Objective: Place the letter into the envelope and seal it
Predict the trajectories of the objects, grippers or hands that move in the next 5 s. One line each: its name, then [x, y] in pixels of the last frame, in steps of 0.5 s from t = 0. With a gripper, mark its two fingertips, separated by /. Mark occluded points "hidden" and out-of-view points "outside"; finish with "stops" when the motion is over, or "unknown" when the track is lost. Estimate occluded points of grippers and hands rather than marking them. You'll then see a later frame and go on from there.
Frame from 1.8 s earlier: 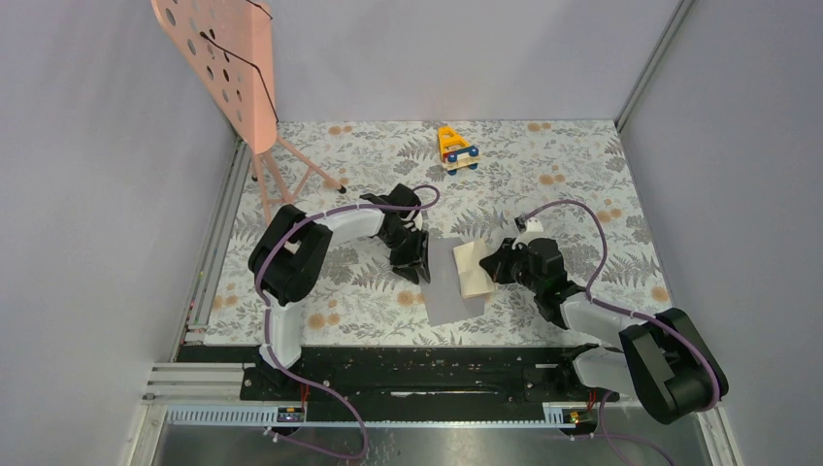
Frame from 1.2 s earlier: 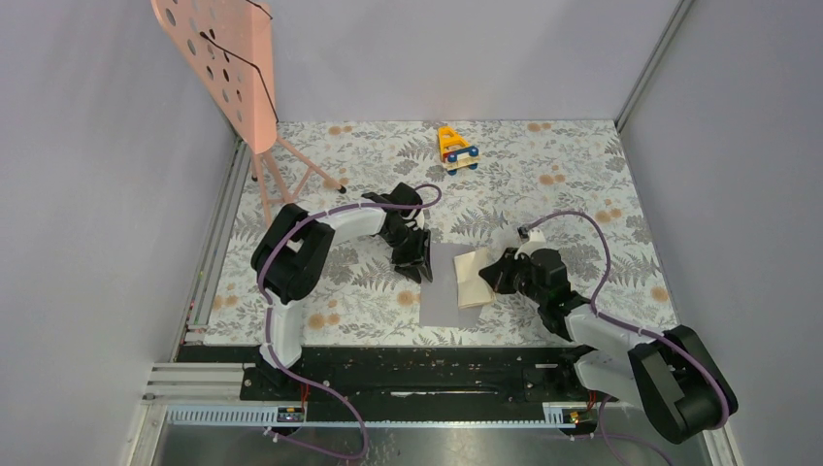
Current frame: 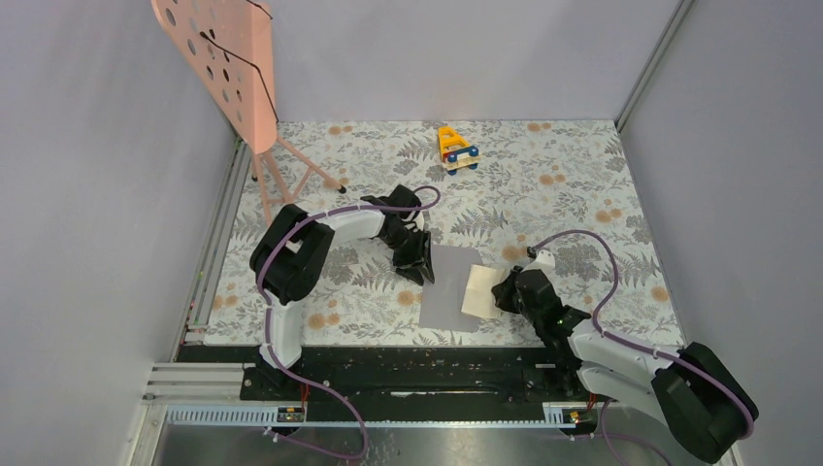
cream folded letter: [484, 292] [478, 293] [476, 287] [476, 293] [477, 303] [478, 308] [477, 310] [473, 309] [472, 305] [471, 297] [467, 285]
robot's right gripper: [494, 288]/[494, 288] [489, 289]/[489, 289] [488, 283]/[488, 283] [482, 281]/[482, 281] [486, 298]/[486, 298] [490, 300]/[490, 300] [484, 301]/[484, 301] [479, 298]/[479, 298] [477, 293]/[477, 293] [472, 284]/[472, 284] [462, 272]/[462, 272]

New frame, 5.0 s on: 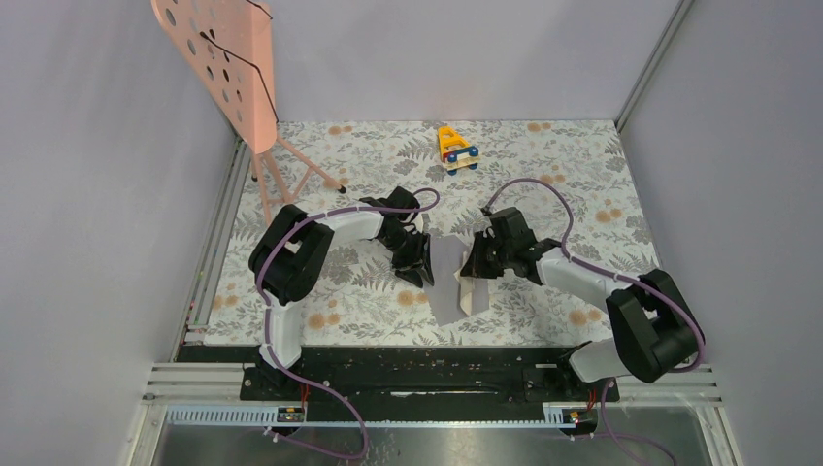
grey envelope: [457, 279] [457, 278] [447, 284] [437, 290] [434, 293] stops
cream folded letter: [467, 284] [469, 284] [468, 291] [466, 298] [465, 300] [464, 300] [464, 302] [464, 305] [463, 309] stops
robot's left gripper: [424, 286]/[434, 283] [423, 286]/[433, 284] [421, 284]/[435, 282] [415, 274]/[430, 272] [406, 282]/[423, 277] [414, 278]/[429, 273] [415, 280]/[431, 274] [415, 280]/[431, 274] [416, 280]/[431, 274] [416, 280]/[431, 274] [407, 279]/[422, 273]
robot's right gripper: [462, 273]/[462, 273] [468, 272]/[468, 272] [468, 286]/[468, 286] [469, 287]/[469, 287] [469, 289]/[469, 289] [467, 289]/[467, 289] [464, 291]/[467, 292] [457, 291]/[463, 294] [450, 293]/[456, 296] [450, 296]/[450, 296] [456, 298]/[456, 298]

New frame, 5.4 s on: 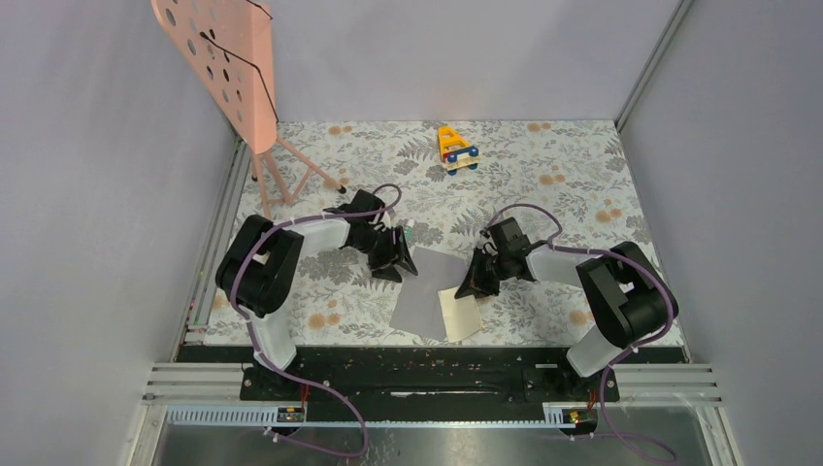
grey envelope: [431, 295] [432, 295] [435, 291] [438, 284] [441, 284] [439, 293] [446, 296] [447, 295] [448, 295] [457, 291] [467, 285]
cream folded letter: [460, 313] [457, 311] [453, 301] [452, 290] [454, 290] [449, 301] [443, 298] [444, 295] [446, 295] [456, 291] [470, 286]
robot's left gripper: [402, 279]/[417, 273] [408, 281]/[422, 274] [408, 281]/[423, 274] [409, 281]/[423, 274] [409, 281]/[423, 274] [410, 282]/[424, 275] [418, 286]/[432, 279] [417, 286]/[431, 279] [417, 283]/[431, 277] [431, 294]/[445, 289] [466, 256]/[480, 252]
robot's right gripper: [456, 296]/[456, 296] [454, 294]/[454, 294] [450, 285]/[450, 285] [448, 271]/[448, 271] [445, 268]/[458, 274] [458, 289]/[458, 289] [448, 285]/[448, 285] [447, 279]/[467, 289] [478, 279]/[492, 284] [486, 291]/[491, 294] [502, 270]/[502, 270]

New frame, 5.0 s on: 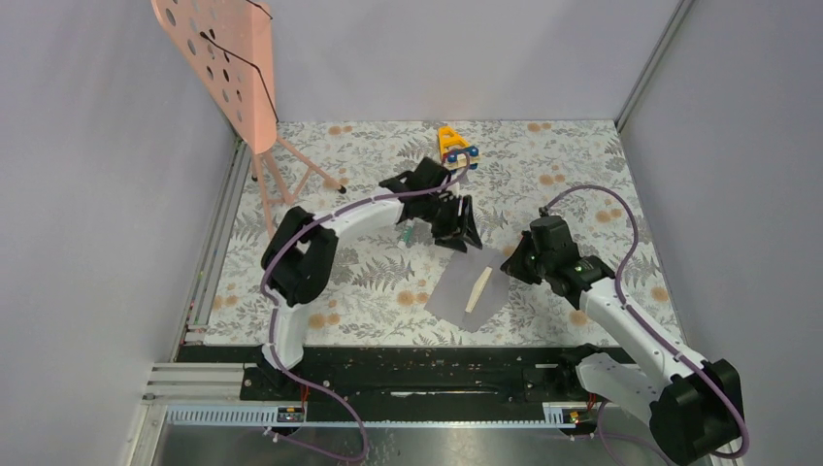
green and white glue stick: [409, 234] [409, 234] [409, 234] [419, 233] [436, 231] [453, 229] stops
robot's left gripper: [466, 250]/[480, 246] [393, 224]/[423, 229] [395, 237]/[413, 241] [419, 240]/[423, 240] [450, 233]/[453, 233] stops
robot's right gripper: [503, 267]/[503, 267] [506, 269]/[506, 269] [503, 267]/[503, 267] [483, 238]/[514, 250] [463, 200]/[477, 211] [453, 200]/[461, 209] [447, 206]/[451, 211] [445, 207]/[448, 211] [444, 212]/[447, 215] [447, 214]/[450, 217] [441, 208]/[444, 212]

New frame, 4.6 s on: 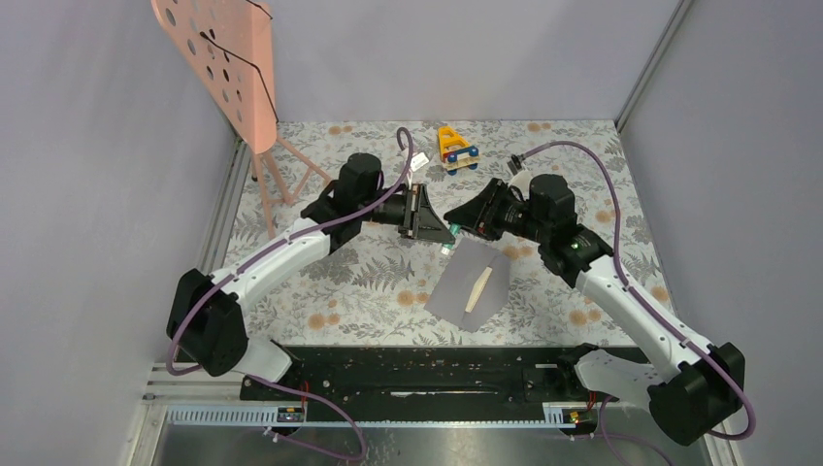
green and white glue stick: [451, 236] [448, 228] [445, 244] [438, 251] [431, 253] stops
robot's left gripper: [452, 239]/[454, 239] [449, 232]/[451, 232] [445, 248]/[448, 247] [432, 257]/[435, 256] stops
robot's right gripper: [447, 214]/[450, 217] [442, 205]/[445, 208] [453, 180]/[457, 183] [502, 195]/[509, 197] [527, 218]/[534, 219] [523, 231]/[529, 232] [515, 233]/[521, 235] [505, 230]/[512, 232] stops

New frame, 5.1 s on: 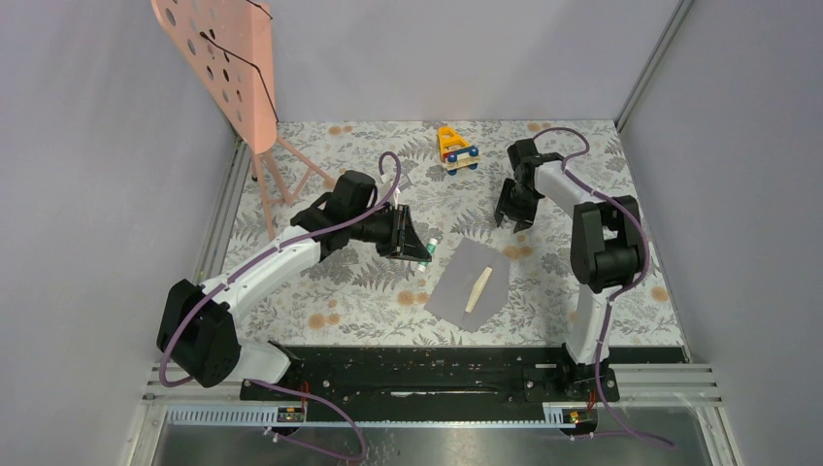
green and white glue stick: [428, 254] [432, 229] [435, 209] [436, 208] [435, 207] [435, 207] [437, 207] [435, 204] [431, 201] [428, 204] [426, 207]
robot's left gripper: [427, 258]/[430, 257] [431, 247]/[434, 246] [436, 214]/[440, 211] [438, 211]/[441, 208] [438, 211]/[441, 208] [440, 214]/[446, 208] [443, 215]/[446, 212] [439, 211]/[442, 208] [439, 207]/[441, 205] [437, 208]/[439, 203] [431, 203]/[432, 200]
robot's right gripper: [499, 225]/[514, 230] [489, 206]/[509, 215] [443, 227]/[454, 237] [428, 220]/[434, 227] [429, 221]/[430, 223] [428, 222]/[430, 224] [430, 225]/[433, 227] [434, 225]/[444, 230] [425, 216]/[429, 220] [425, 220]/[426, 221] [422, 225]/[423, 225]

